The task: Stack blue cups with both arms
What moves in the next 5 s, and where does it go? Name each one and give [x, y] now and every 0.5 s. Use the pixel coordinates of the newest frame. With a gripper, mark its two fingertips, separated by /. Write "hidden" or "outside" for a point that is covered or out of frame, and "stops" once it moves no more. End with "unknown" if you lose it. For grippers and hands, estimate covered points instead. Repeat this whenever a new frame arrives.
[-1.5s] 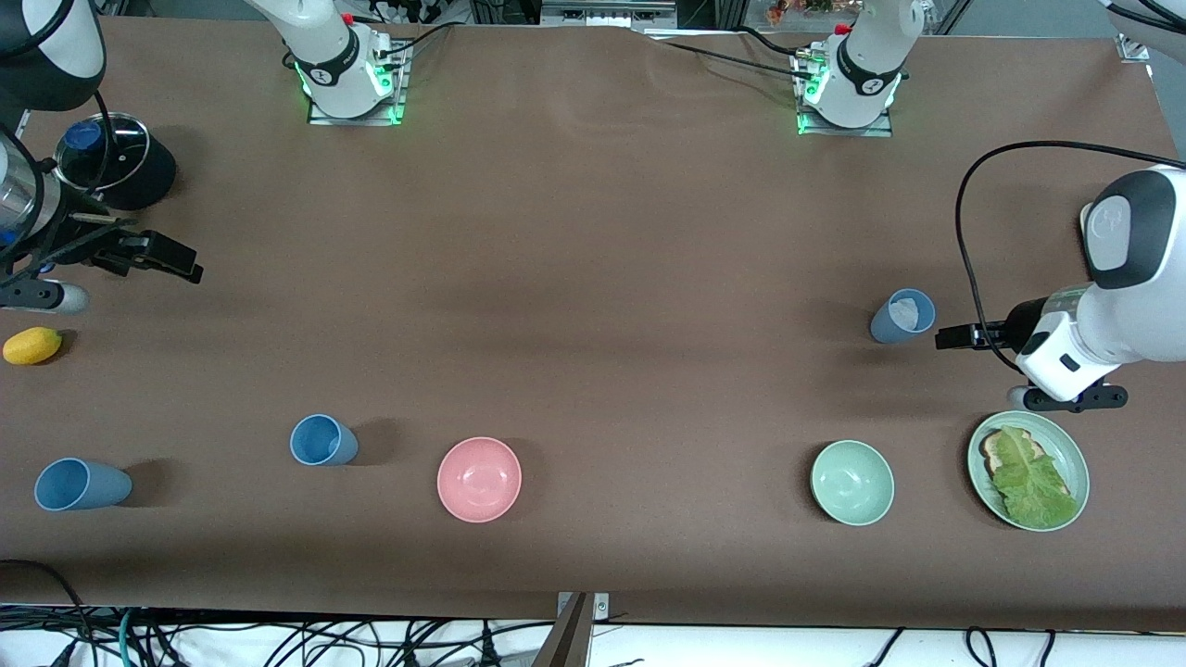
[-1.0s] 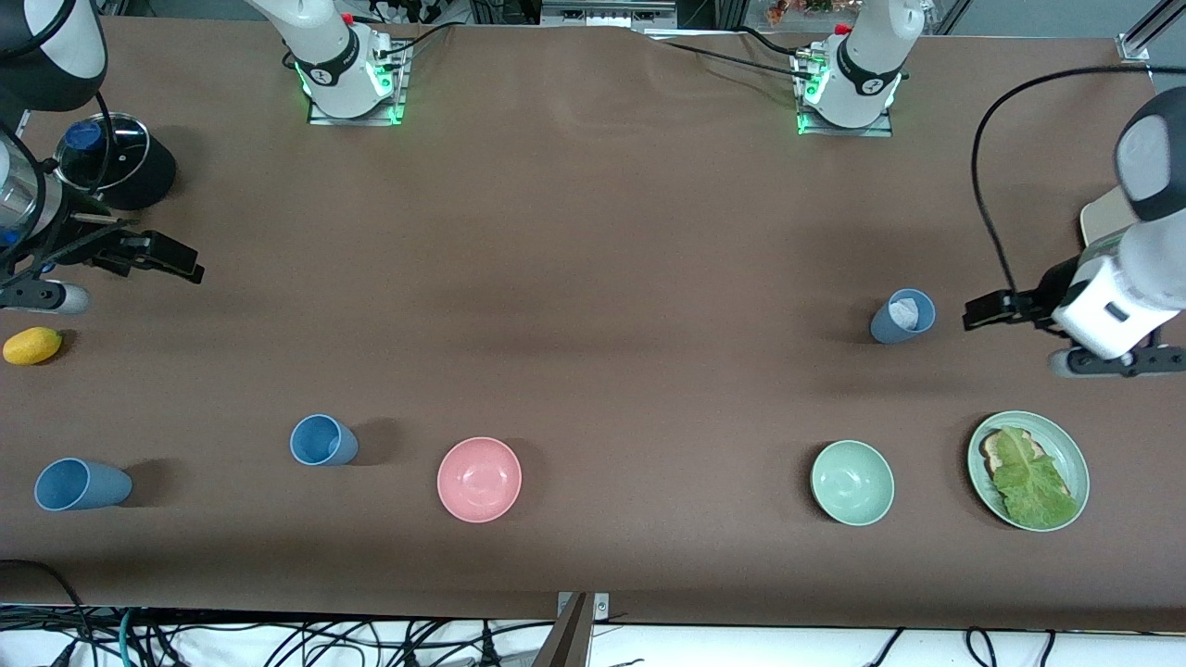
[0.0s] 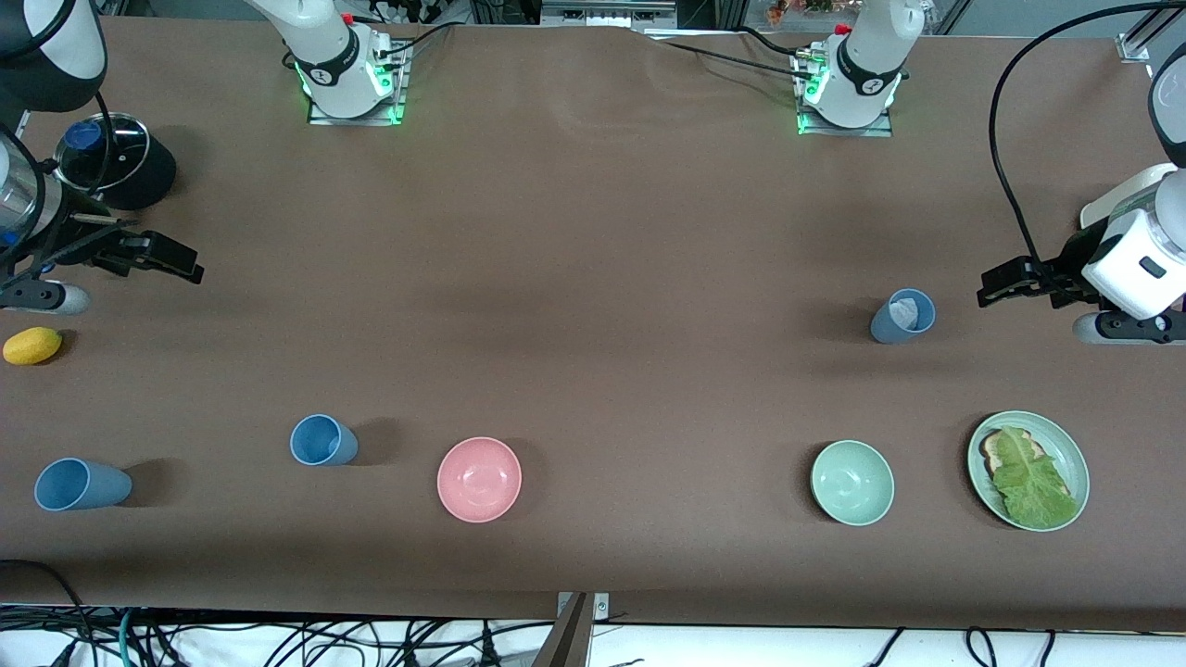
robot's left gripper: [981, 299]/[1049, 300] [983, 299]/[1051, 301] [988, 301]/[1057, 302] [991, 301]/[1060, 302] [990, 302]/[1059, 303] [990, 302]/[1059, 303] [986, 304]/[1054, 305] [984, 304]/[1052, 306] [938, 306]/[1003, 311] [923, 327]/[983, 331] [928, 328]/[983, 336]

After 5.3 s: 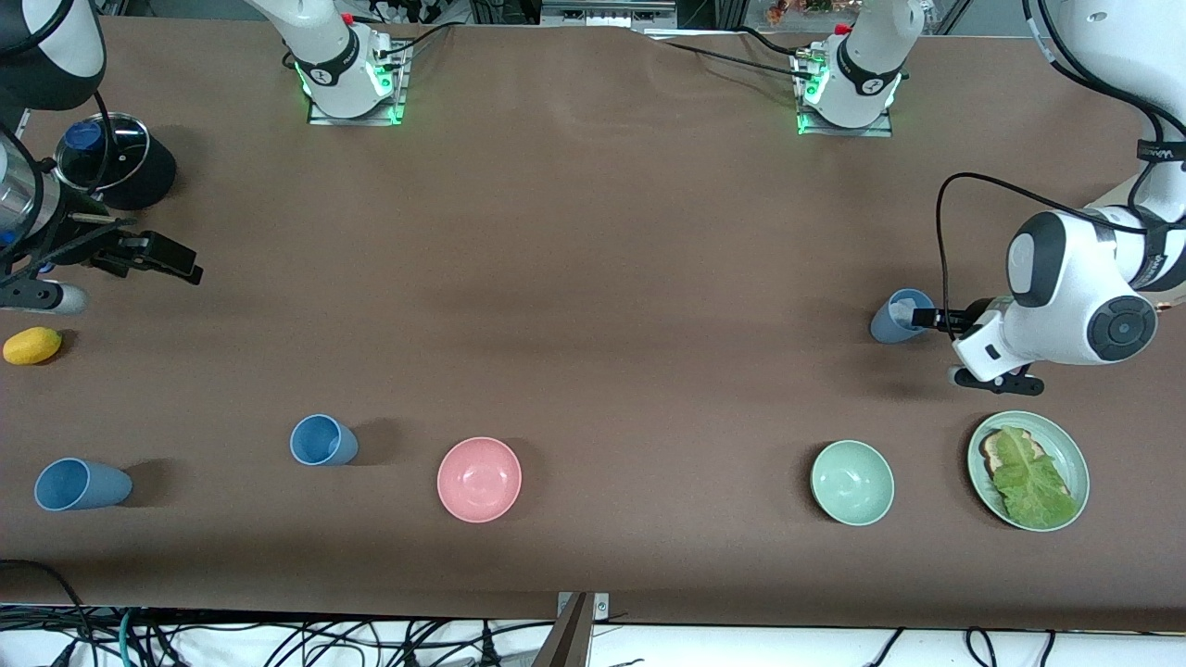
blue cup with white contents: [902, 317] [902, 317] [902, 317] [884, 319] [801, 314] [681, 301] [629, 298] [619, 298] stops
robot's left gripper: [918, 320]/[970, 327] [906, 313]/[956, 321] [918, 314]/[939, 317] [919, 317]/[920, 317] [824, 313]/[825, 313] [694, 288]/[695, 288] [631, 286]/[632, 286] [629, 303]/[664, 292] [711, 333]/[765, 318] [811, 363]/[868, 358] [861, 372]/[919, 369]
robot's right gripper: [129, 271]/[196, 277] [129, 271]/[196, 277] [129, 271]/[196, 277] [129, 271]/[196, 277] [129, 271]/[196, 277] [129, 271]/[195, 277] [129, 271]/[195, 278] [129, 271]/[195, 278] [134, 296]/[201, 302] [191, 336]/[251, 342] [231, 393]/[288, 397]

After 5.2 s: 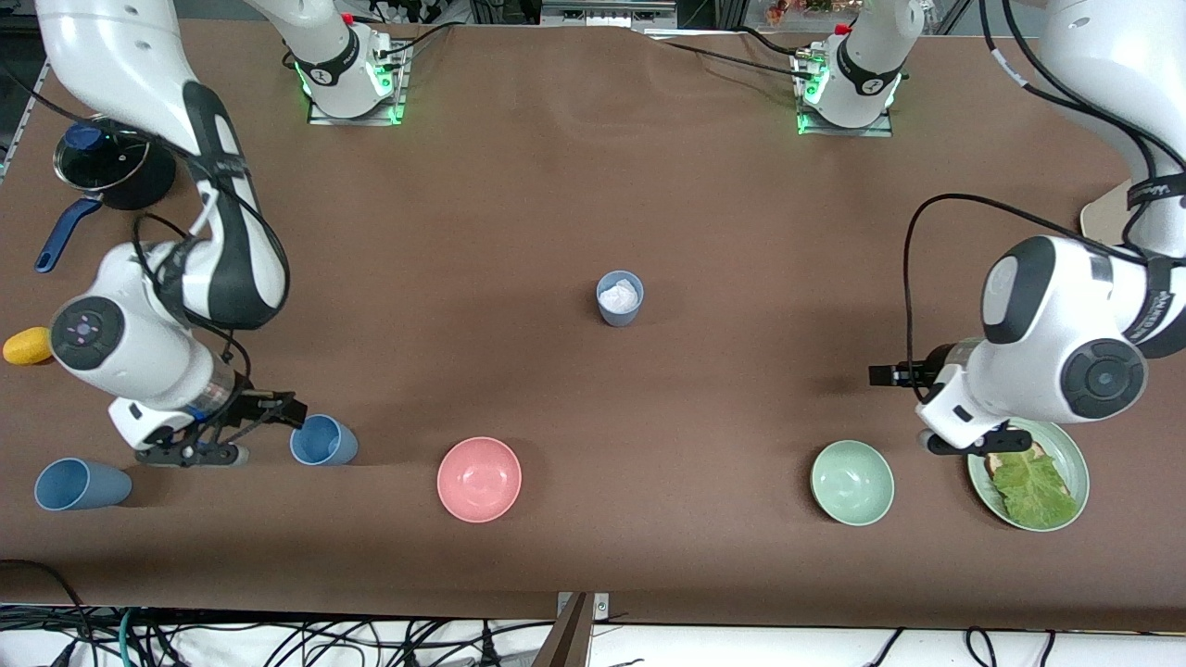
empty blue cup: [322, 441] [322, 441] [323, 441] [326, 441] [388, 416] [465, 385] [580, 326] [607, 295] [618, 284] stops
robot's left gripper: [876, 373]/[936, 371] [903, 370]/[964, 370] [927, 353]/[993, 353] [930, 324]/[998, 323] [936, 291]/[1001, 295] [928, 298]/[990, 300] [951, 291]/[1017, 295] [974, 268]/[1051, 276] stops
robot's right gripper: [241, 420]/[298, 422] [258, 445]/[314, 445] [271, 444]/[313, 444] [301, 441]/[304, 441] [328, 437]/[330, 437] [404, 400]/[406, 401] [561, 314]/[564, 315] [590, 277]/[592, 279] [594, 269]/[596, 271] [596, 266]/[599, 267] [595, 272]/[606, 278]

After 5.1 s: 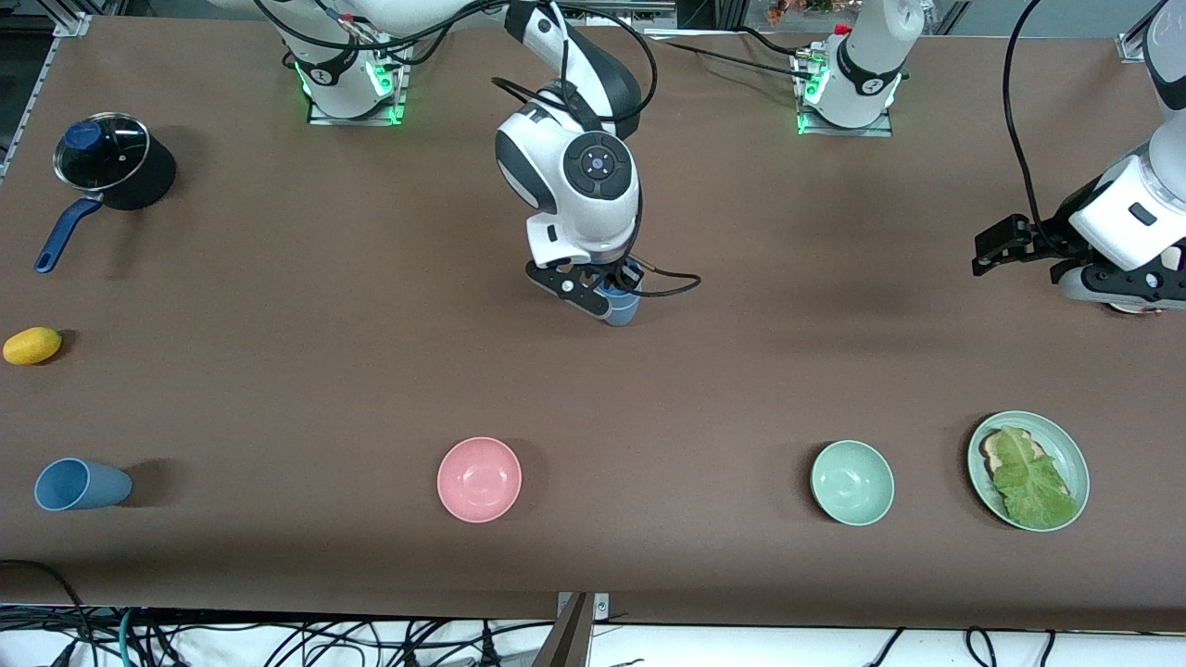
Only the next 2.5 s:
robot's right gripper: [592, 273]/[607, 281] [518, 301]/[570, 327] [300, 354]/[361, 371] [174, 329]/[240, 339] [130, 304]/[198, 312] [131, 243]/[199, 246]

